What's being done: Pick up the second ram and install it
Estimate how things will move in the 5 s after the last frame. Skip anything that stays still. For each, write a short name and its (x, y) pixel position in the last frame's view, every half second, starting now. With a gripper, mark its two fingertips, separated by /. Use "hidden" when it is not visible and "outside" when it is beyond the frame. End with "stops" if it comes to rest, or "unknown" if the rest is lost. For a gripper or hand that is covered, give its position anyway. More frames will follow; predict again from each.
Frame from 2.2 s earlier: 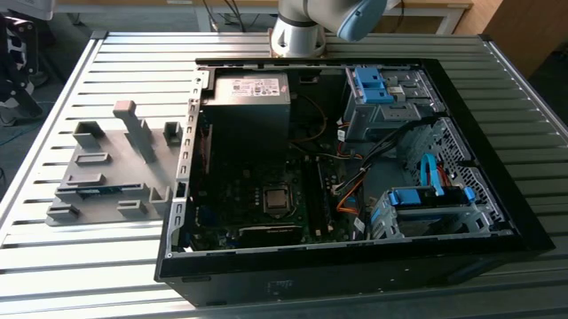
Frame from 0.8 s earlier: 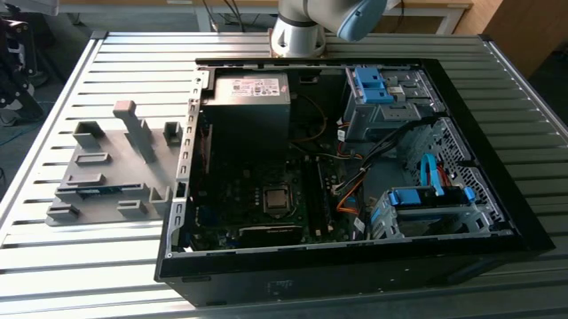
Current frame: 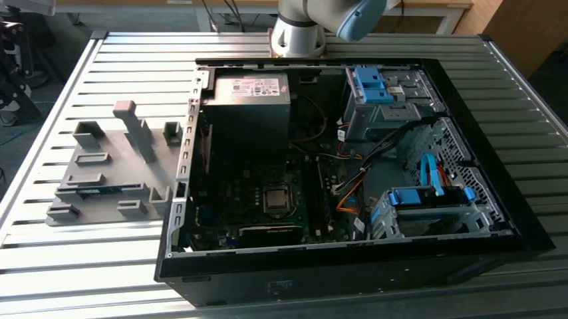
gripper: (34, 118)/(33, 118) (34, 119)/(34, 120) (34, 120)/(34, 121) (35, 121)/(34, 122) (36, 122)/(35, 123) (38, 122)/(35, 126) (41, 122)/(36, 130) (44, 125)/(39, 133) (46, 127)/(41, 136) (49, 130)/(44, 138) (51, 133)/(46, 141)

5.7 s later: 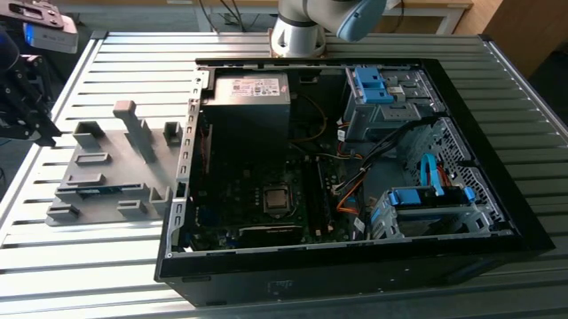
gripper: (55, 137)/(50, 145) (57, 139)/(52, 147) (58, 141)/(53, 149) (59, 143)/(55, 151) (61, 145)/(57, 153) (63, 146)/(58, 155) (64, 148)/(60, 156) (66, 149)/(61, 157) (67, 151)/(63, 159) stops

